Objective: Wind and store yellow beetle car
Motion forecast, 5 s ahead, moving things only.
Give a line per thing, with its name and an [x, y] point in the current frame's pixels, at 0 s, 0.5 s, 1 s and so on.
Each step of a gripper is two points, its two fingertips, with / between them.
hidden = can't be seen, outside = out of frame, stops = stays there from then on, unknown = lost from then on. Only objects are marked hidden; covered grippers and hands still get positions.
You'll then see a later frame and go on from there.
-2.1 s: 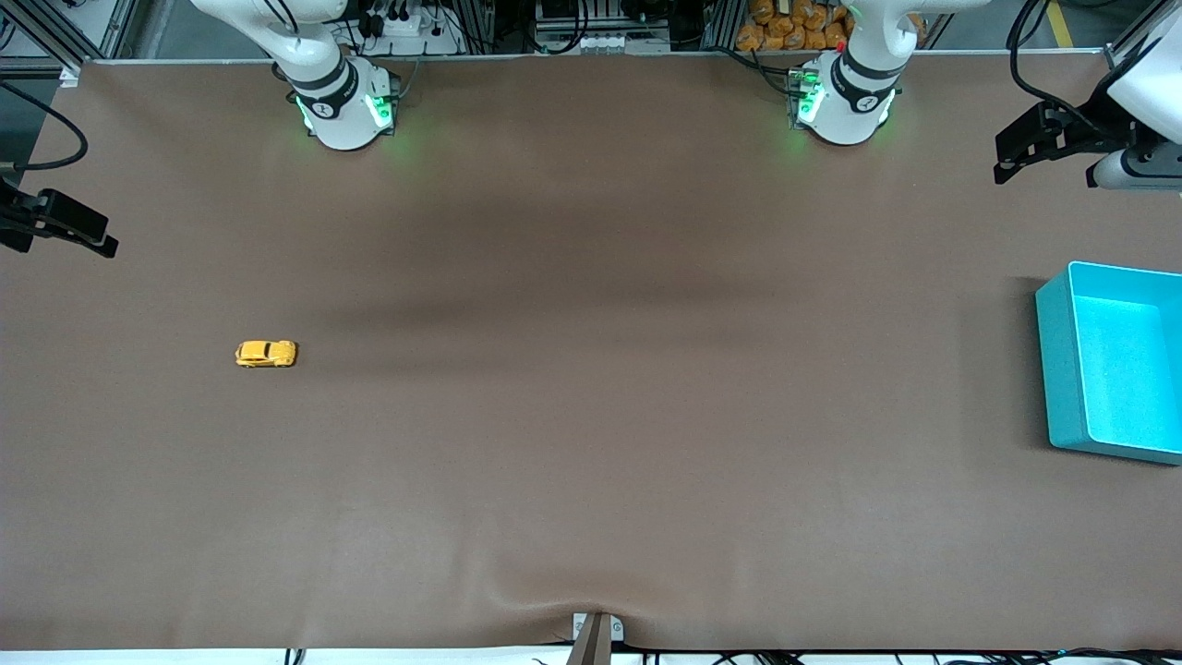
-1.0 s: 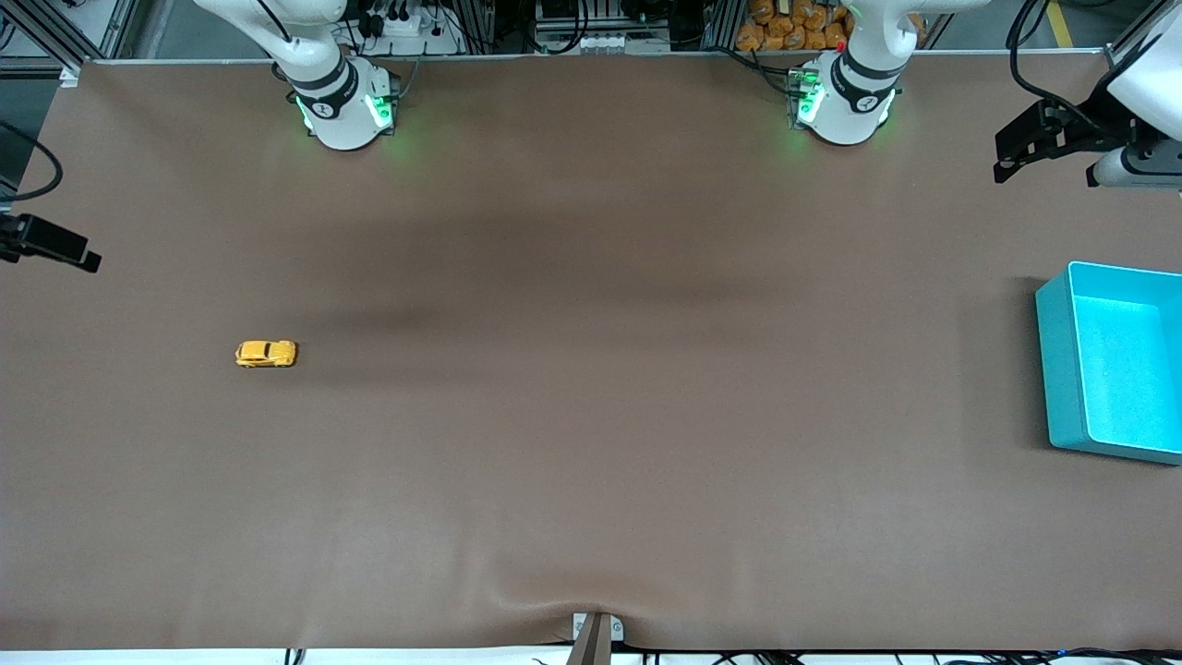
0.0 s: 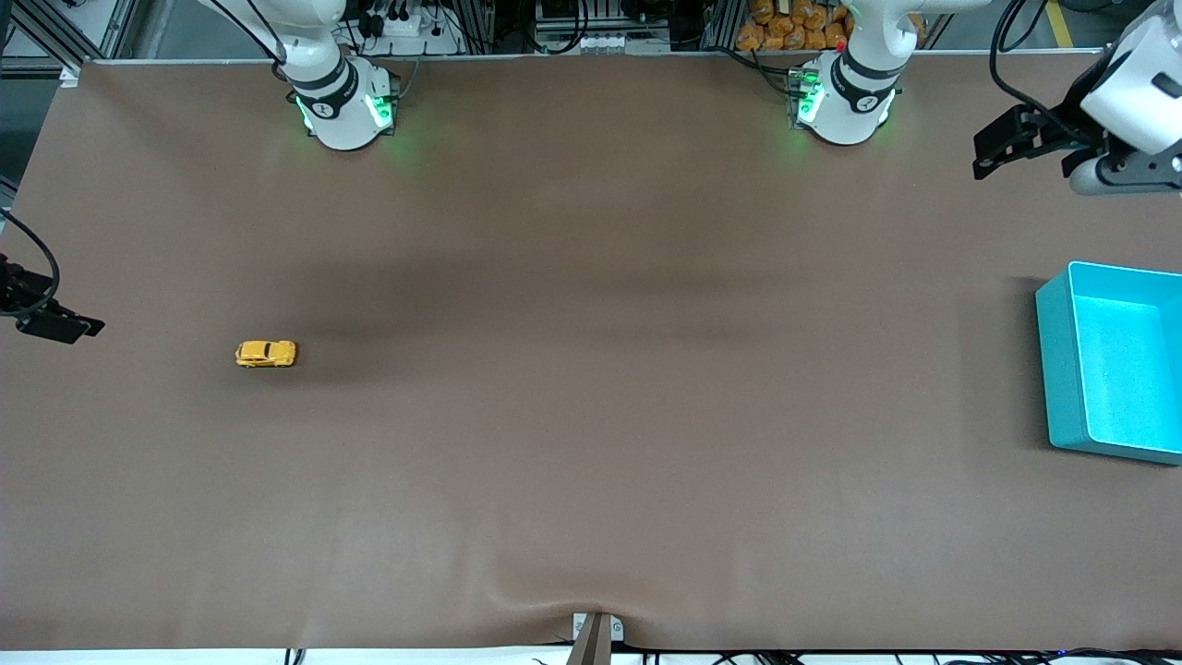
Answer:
robot's left gripper: [979, 173]/[1059, 171] [968, 188]/[1045, 186] [938, 204]/[1014, 205] [920, 200]/[996, 204] [948, 192]/[1029, 197] [965, 186]/[1047, 199] [959, 188]/[1040, 201] [953, 192]/[1032, 204] stops
robot's right gripper: [52, 288]/[98, 327] [104, 295]/[131, 346] [166, 309]/[170, 365] [214, 315]/[210, 365] [229, 317]/[212, 364] [250, 317]/[233, 363] [259, 318]/[246, 364] [267, 323]/[256, 367] [261, 327]/[252, 367] [260, 329]/[252, 366] [261, 339]/[256, 363]

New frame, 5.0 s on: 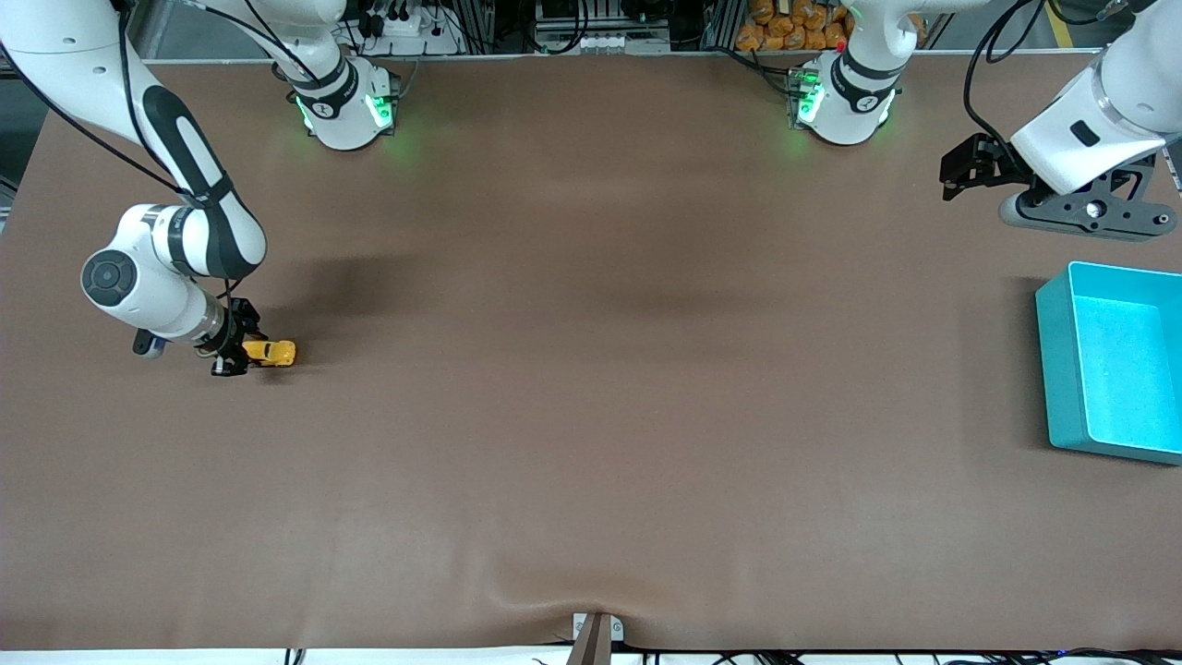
yellow beetle toy car: [266, 353] [268, 353] [265, 353] [255, 353] [241, 354] [226, 354] [215, 355] [205, 355] [271, 352] [415, 346] [559, 340]
robot's right gripper: [261, 339]/[256, 363] [262, 342]/[258, 362] [260, 342]/[256, 362] [252, 342]/[247, 362] [242, 343]/[236, 362] [222, 343]/[216, 363] [205, 344]/[199, 363] [192, 344]/[187, 364] [188, 339]/[180, 370] [137, 330]/[128, 383] [101, 316]/[104, 373]

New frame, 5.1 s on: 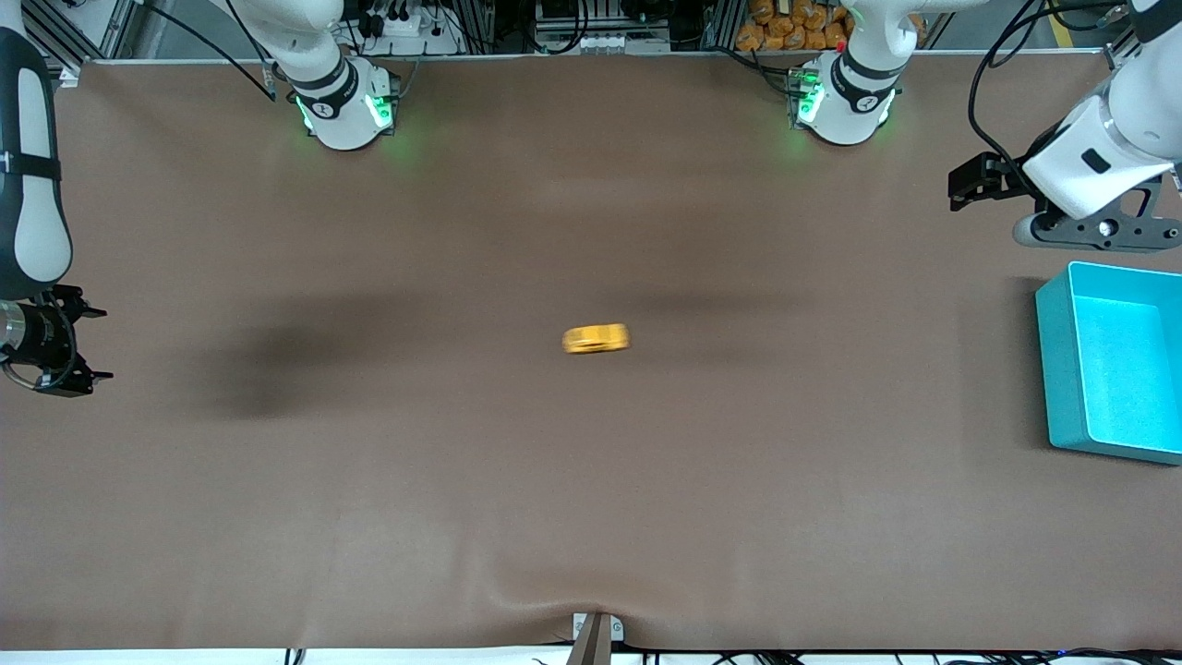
yellow beetle toy car: [595, 338] [672, 329] [750, 320] [827, 311] stops
robot's left gripper: [956, 204]/[1033, 209] [940, 232]/[1009, 221] [897, 247]/[953, 223] [844, 268]/[886, 234] [842, 295]/[866, 252] [843, 320]/[846, 271] [841, 319]/[840, 273] [830, 326]/[829, 281] [837, 333]/[833, 289] [834, 329]/[831, 297] [830, 327]/[829, 306]
robot's right gripper: [101, 317]/[107, 374] [101, 316]/[129, 369] [97, 316]/[146, 354] [96, 310]/[153, 330] [83, 275]/[150, 279] [83, 242]/[153, 243] [51, 221]/[123, 224] [54, 205]/[126, 207] [45, 213]/[117, 215] [52, 213]/[125, 216] [55, 214]/[128, 217]

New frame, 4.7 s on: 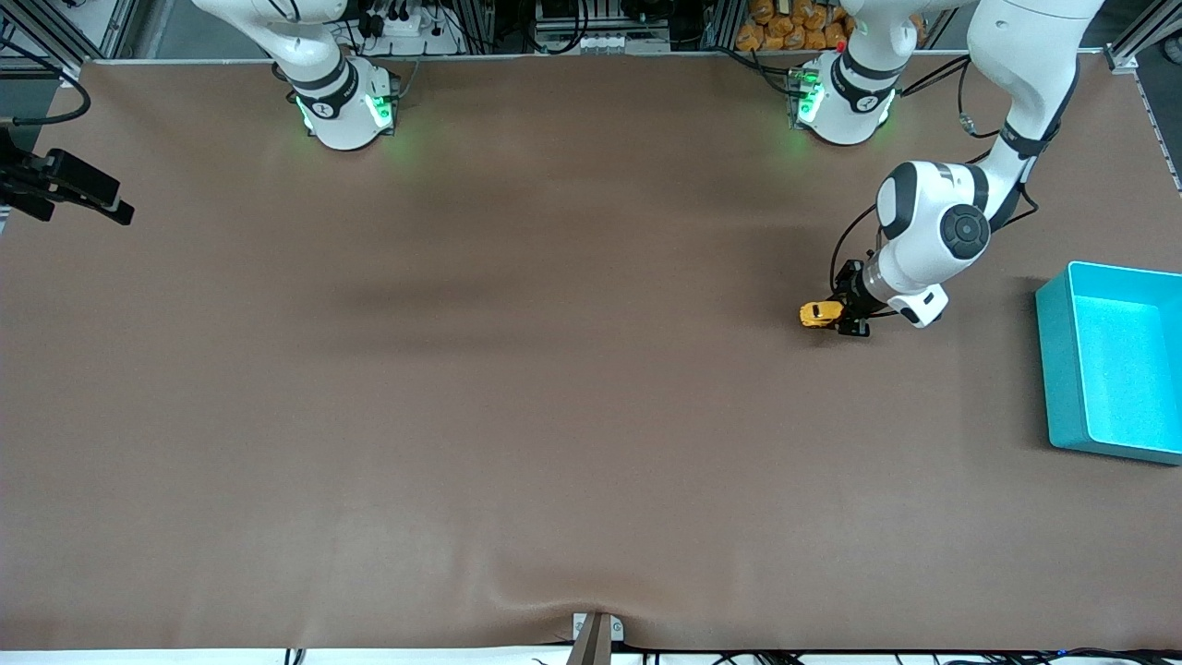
yellow beetle toy car: [827, 314] [827, 321] [847, 334] [918, 343] [1002, 346] [1091, 336] [1143, 342] [1151, 356] [1146, 365] [1137, 369] [1132, 369]
robot's left gripper: [832, 325]/[830, 303] [832, 331]/[831, 310] [851, 343]/[855, 321] [919, 358]/[929, 335] [999, 357]/[1014, 338] [1084, 342]/[1106, 330] [1141, 344]/[1172, 340] [1137, 358]/[1167, 358] [1138, 364]/[1168, 364] [1121, 370]/[1149, 372] [1120, 367]/[1148, 370]

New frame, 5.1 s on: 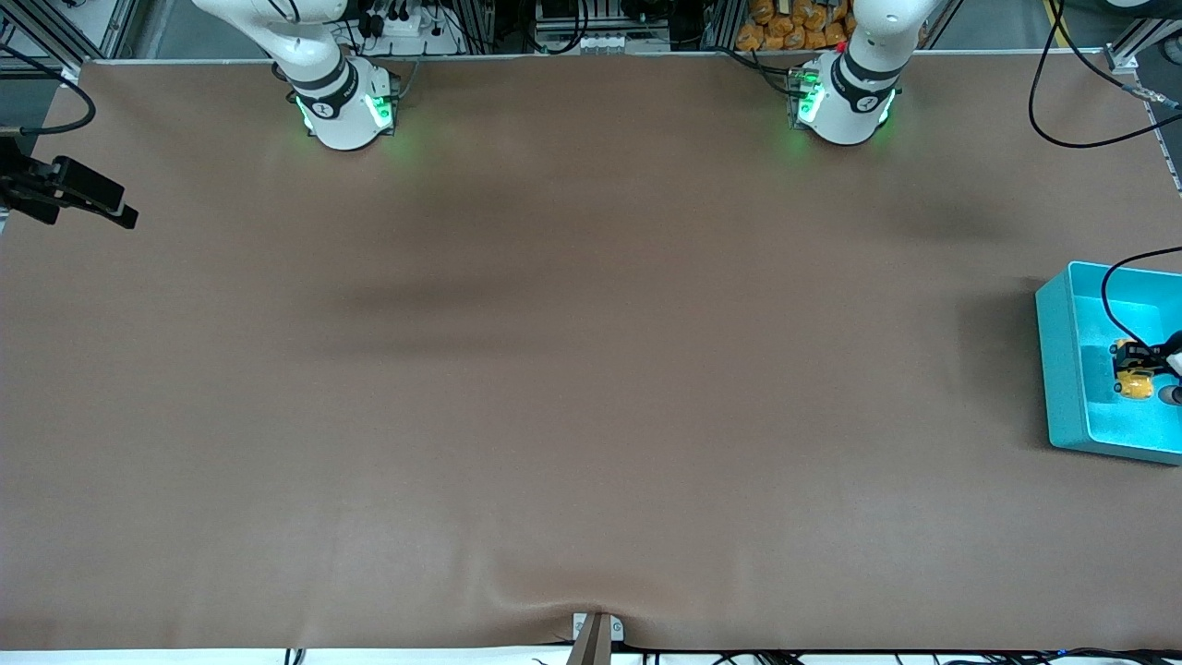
robot's left gripper: [1119, 367]/[1148, 370] [1113, 361]/[1140, 365] [1102, 365]/[1129, 370] [1098, 366]/[1152, 374] [1127, 379]/outside [1113, 370]/outside [1070, 345]/[1143, 345] [1010, 293]/[1085, 287] [986, 234]/[1066, 234] [1007, 204]/[1091, 209] [1000, 204]/[1083, 204]

